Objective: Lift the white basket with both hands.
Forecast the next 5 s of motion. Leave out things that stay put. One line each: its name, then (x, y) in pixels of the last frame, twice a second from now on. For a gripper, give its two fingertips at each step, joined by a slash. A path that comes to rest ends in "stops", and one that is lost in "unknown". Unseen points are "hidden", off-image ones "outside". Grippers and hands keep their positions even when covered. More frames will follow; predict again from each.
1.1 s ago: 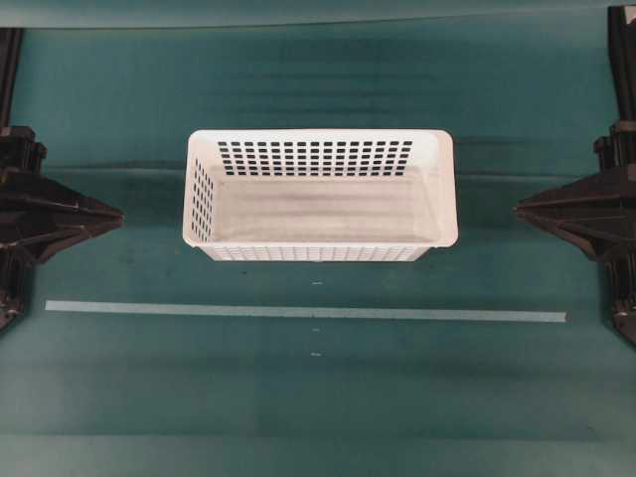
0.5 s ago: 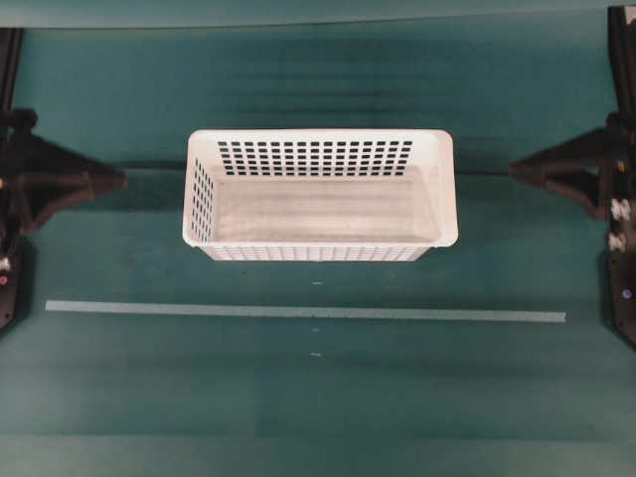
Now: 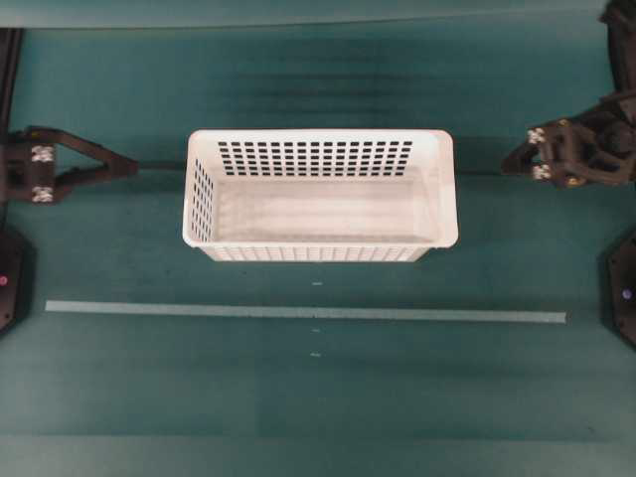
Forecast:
robot's left gripper: (140, 163)/(140, 163) (158, 183)/(158, 183) (166, 187)/(169, 187) (140, 189)/(196, 186) (154, 191)/(213, 188) (182, 197)/(241, 194) (196, 204)/(254, 201) (204, 204)/(250, 202) (223, 203)/(229, 203) stops
robot's right gripper: (503, 163)/(503, 163) (496, 159)/(496, 159) (476, 154)/(481, 153) (431, 153)/(488, 148) (422, 173)/(486, 174) (406, 184)/(468, 186) (396, 197)/(456, 199) (399, 198)/(450, 200) (414, 197)/(424, 198) stops

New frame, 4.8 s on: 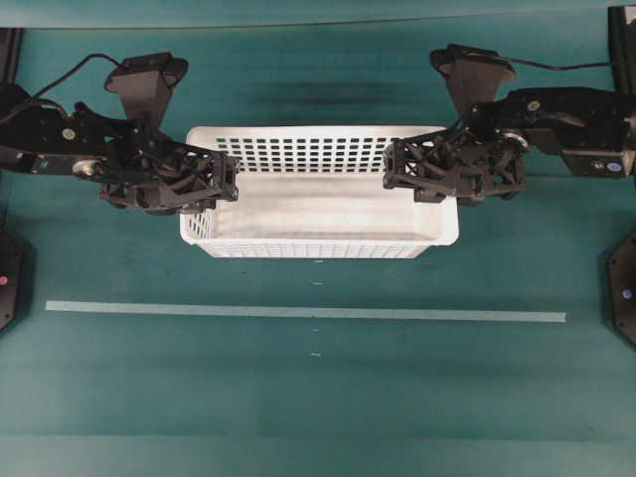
white plastic basket: (319, 191) (319, 193) (320, 211) (318, 250) (316, 281) (317, 294) (320, 294) (320, 293) stops
robot's left gripper: (223, 199)/(229, 199) (221, 200)/(227, 200) (222, 219)/(228, 219) (218, 257)/(224, 257) (217, 288)/(222, 289) (219, 303)/(224, 303) (222, 304)/(227, 306) (223, 303)/(228, 304) (222, 300)/(227, 301) (216, 298)/(226, 300) (200, 290)/(253, 303)
robot's right gripper: (413, 194)/(424, 195) (416, 198)/(426, 199) (417, 214)/(427, 214) (418, 257)/(429, 257) (416, 287)/(427, 287) (417, 301)/(428, 301) (417, 301)/(428, 301) (416, 298)/(427, 298) (410, 298)/(421, 297) (404, 298)/(424, 297) (381, 298)/(440, 295)

